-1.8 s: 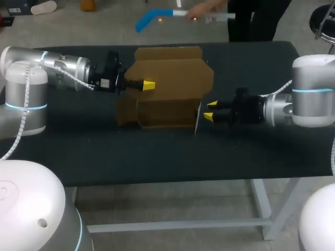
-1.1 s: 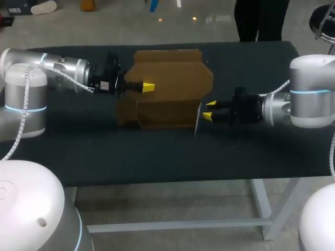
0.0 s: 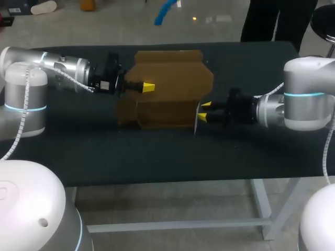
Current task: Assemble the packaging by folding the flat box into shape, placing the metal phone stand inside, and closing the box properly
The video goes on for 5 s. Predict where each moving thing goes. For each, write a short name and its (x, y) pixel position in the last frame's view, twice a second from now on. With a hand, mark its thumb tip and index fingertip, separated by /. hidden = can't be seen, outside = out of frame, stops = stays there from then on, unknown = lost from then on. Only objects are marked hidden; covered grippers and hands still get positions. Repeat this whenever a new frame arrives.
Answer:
white stick with blue tip: (171, 3) (239, 18) (256, 19) (268, 18) (259, 13) (251, 7) (247, 5) (248, 10) (245, 12) (238, 14) (237, 16)
hand on the right: outside outside outside outside outside outside (295, 2)/(299, 6) (276, 2)/(278, 7) outside outside outside

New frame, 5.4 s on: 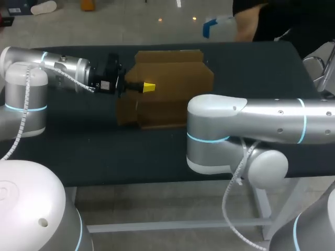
brown cardboard box: (166, 91) (167, 91) (167, 95) (170, 97) (172, 105) (177, 102) (185, 97) (195, 90) (203, 80) (201, 74) (193, 72)
white stick with blue tip: (236, 17) (240, 19) (264, 19) (291, 35) (312, 39) (288, 16) (296, 14) (304, 10) (309, 2) (300, 4) hidden
hand on the left: outside (262, 45)/(256, 48) outside (300, 22)/(293, 26) (305, 45)/(296, 43) (272, 17)/(263, 15) (297, 19)/(287, 21) (311, 20)/(302, 24) (306, 18)/(301, 21) (302, 13)/(295, 16) outside
hand on the right: outside (262, 6)/(263, 12) (288, 5)/(284, 15) (304, 22)/(301, 33) (323, 25)/(325, 36) (279, 13)/(277, 24) (304, 24)/(306, 33) (317, 25)/(319, 33) (307, 9)/(305, 20) outside outside
robot's left gripper: (150, 86) (150, 86) (150, 81) (139, 82) (126, 79) (112, 79) (109, 79) (106, 76) (103, 77) (104, 79) (104, 84)
robot's right gripper: (199, 109) (199, 108) (200, 109) (199, 105) (202, 102) (203, 99) (204, 96) (209, 96) (214, 95) (217, 97) (216, 101)

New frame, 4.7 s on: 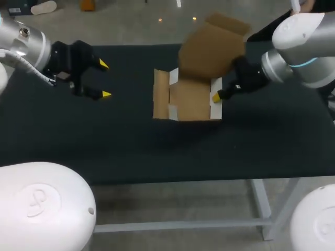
brown cardboard box: (200, 72) (191, 73) (188, 77) (180, 87) (178, 92) (175, 97) (174, 101) (173, 101) (171, 102) stops
white stick with blue tip: (296, 4) hidden hidden hidden hidden hidden (291, 6) (286, 4) hidden hidden hidden
robot's left gripper: (104, 80) (103, 83) (104, 83) (104, 83) (103, 83) (104, 87) stops
robot's right gripper: (218, 99) (216, 101) (215, 107) (215, 117) (213, 119) (213, 122) (212, 125) (211, 125) stops

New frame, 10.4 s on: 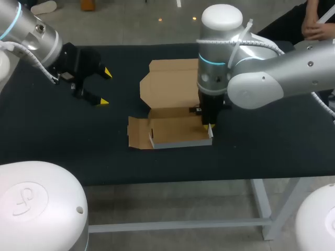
robot's left gripper: (105, 88) (105, 88) (104, 90) (103, 97) (105, 103) (108, 106) (112, 117) (120, 124) (123, 125) (128, 128) (134, 126)

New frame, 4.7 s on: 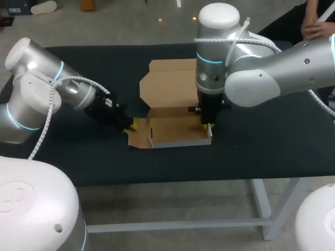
white stick with blue tip: (327, 14) (327, 14) (327, 14) (327, 14) (327, 14) (327, 14) (327, 14) (327, 14) (327, 12) (327, 13) (303, 9)
hand on the left: (310, 31)/(304, 35) (310, 31)/(304, 35) (310, 31)/(304, 35) (310, 31)/(304, 35) (310, 31)/(304, 35) (310, 31)/(304, 35) (310, 31)/(304, 35) (310, 31)/(304, 35) (310, 31)/(304, 35) (310, 31)/(304, 35) (307, 25)/(301, 28)
robot's left gripper: (131, 128) (137, 123) (146, 119) (146, 119) (128, 118) (117, 120) (111, 122) (113, 126) (118, 129) (123, 131) (130, 128)

